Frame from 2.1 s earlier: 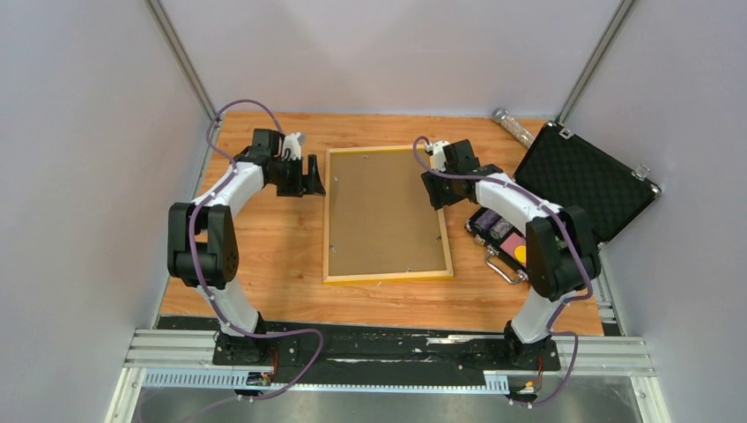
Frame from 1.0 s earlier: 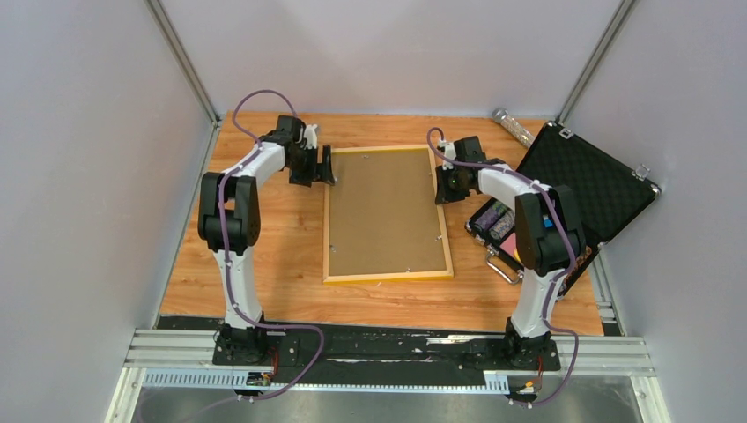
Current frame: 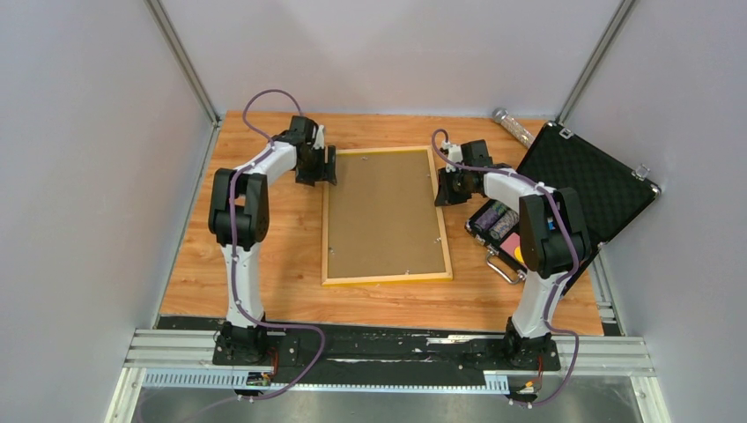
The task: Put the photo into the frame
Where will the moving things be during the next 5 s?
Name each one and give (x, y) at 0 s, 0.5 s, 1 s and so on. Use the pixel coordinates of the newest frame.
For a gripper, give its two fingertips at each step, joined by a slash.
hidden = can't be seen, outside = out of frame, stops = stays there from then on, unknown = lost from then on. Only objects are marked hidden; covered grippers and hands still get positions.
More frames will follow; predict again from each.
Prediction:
robot's left gripper: (316, 184)/(337, 183) (318, 182)/(338, 181) (322, 182)/(336, 181) (325, 181)/(333, 181) (325, 181)/(331, 181) (319, 183)/(337, 183) (314, 183)/(339, 185) (310, 204)/(334, 209) (310, 203)/(333, 209) (309, 209)/(332, 215) (307, 210)/(330, 219)

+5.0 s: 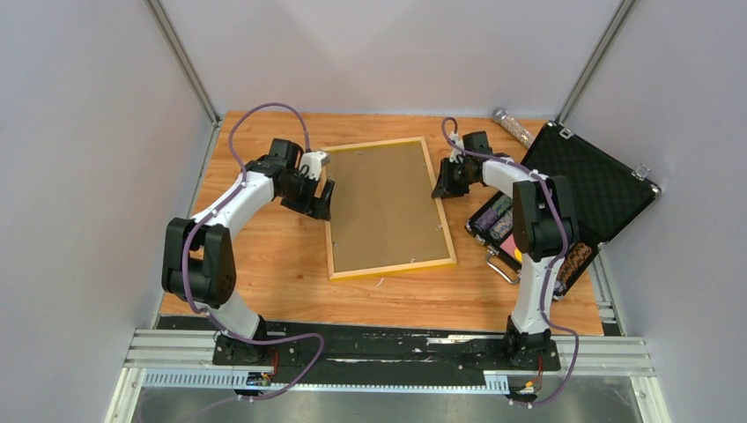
robot's left gripper: (308, 210)/(330, 219) (320, 213)/(341, 224) (322, 227)/(341, 239) (320, 229)/(339, 240) (323, 229)/(342, 240) (324, 230)/(341, 240) (326, 231)/(340, 240) (327, 232)/(340, 241) stops

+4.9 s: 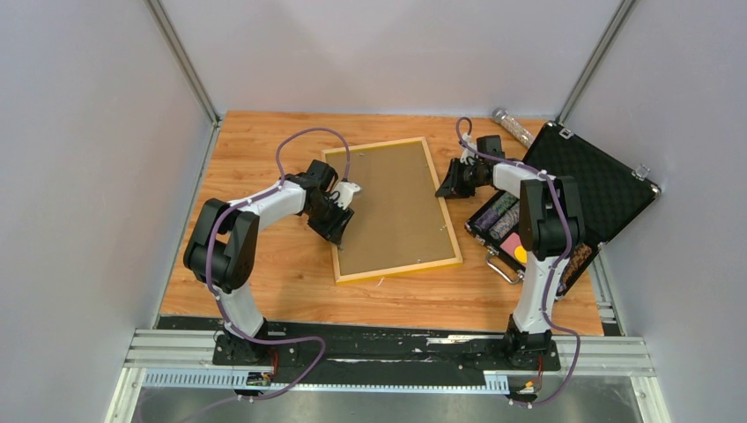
robot's left gripper: (330, 237)/(340, 245) (329, 240)/(342, 251) (329, 239)/(341, 248) (328, 234)/(342, 242) (328, 235)/(342, 244) (330, 239)/(343, 249) (332, 240)/(345, 251) (333, 240)/(346, 253) (329, 234)/(347, 252) (306, 210)/(330, 218) (293, 204)/(316, 208)
robot's right gripper: (439, 194)/(443, 195) (439, 194)/(443, 195) (439, 194)/(443, 195) (439, 194)/(443, 195) (439, 194)/(443, 195) (440, 194)/(443, 195) (440, 194)/(443, 196) (439, 194)/(443, 196) (439, 194)/(443, 196) (430, 194)/(434, 194) (421, 191)/(423, 191)

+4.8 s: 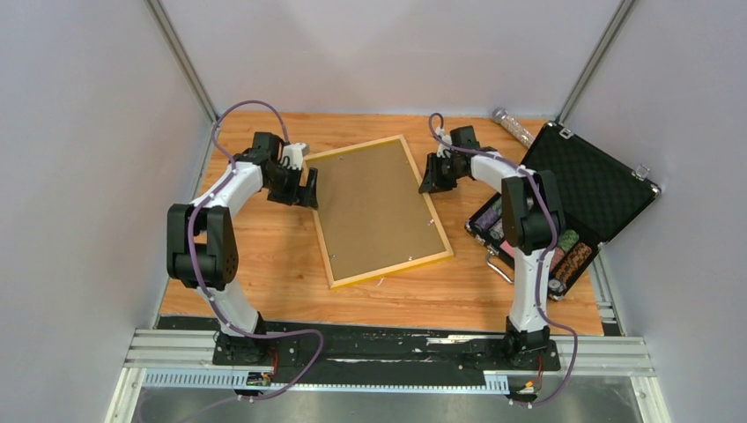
wooden picture frame: (373, 208) (371, 208) (369, 241) stops
robot's left gripper: (294, 203)/(318, 207) (287, 192)/(312, 198) (281, 193)/(306, 202) (290, 201)/(312, 213) (295, 201)/(314, 212) (299, 198)/(315, 207) (303, 198)/(313, 203) (301, 197)/(311, 201) (300, 199)/(308, 202) (283, 198)/(306, 204) (287, 188)/(313, 193)
robot's right gripper: (421, 191)/(426, 192) (419, 191)/(421, 191) (408, 204)/(409, 203) stops

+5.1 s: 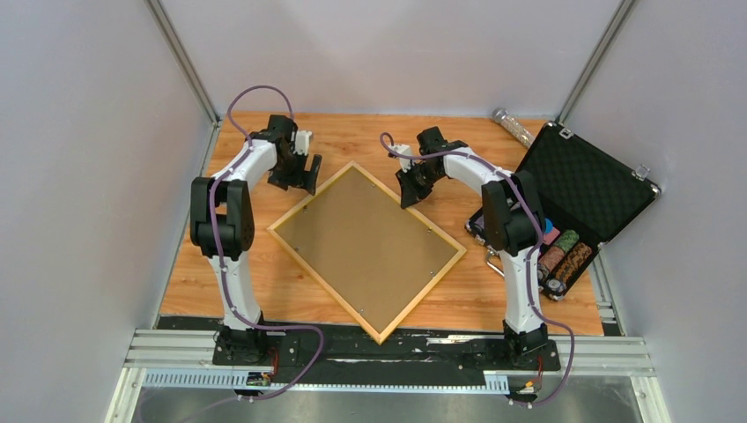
robot's left gripper: (288, 189)/(314, 193) (283, 202)/(308, 207) (280, 199)/(304, 204) (280, 201)/(304, 205) (282, 200)/(305, 205) (286, 201)/(305, 205) (290, 201)/(306, 205) (292, 202)/(306, 205) (290, 201)/(306, 205) (296, 203)/(305, 205) (299, 203)/(304, 205)

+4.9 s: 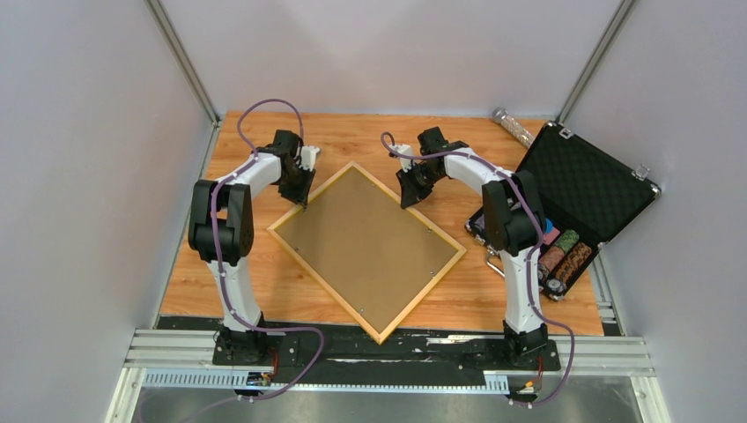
robot's left gripper: (299, 203)/(304, 205) (296, 203)/(306, 205) (295, 203)/(306, 205) (296, 203)/(306, 205) (299, 204)/(305, 205) (300, 204)/(305, 205) (300, 204)/(305, 205) (299, 204)/(305, 205) (296, 206)/(301, 207) (284, 206)/(302, 209) (281, 209)/(301, 210)

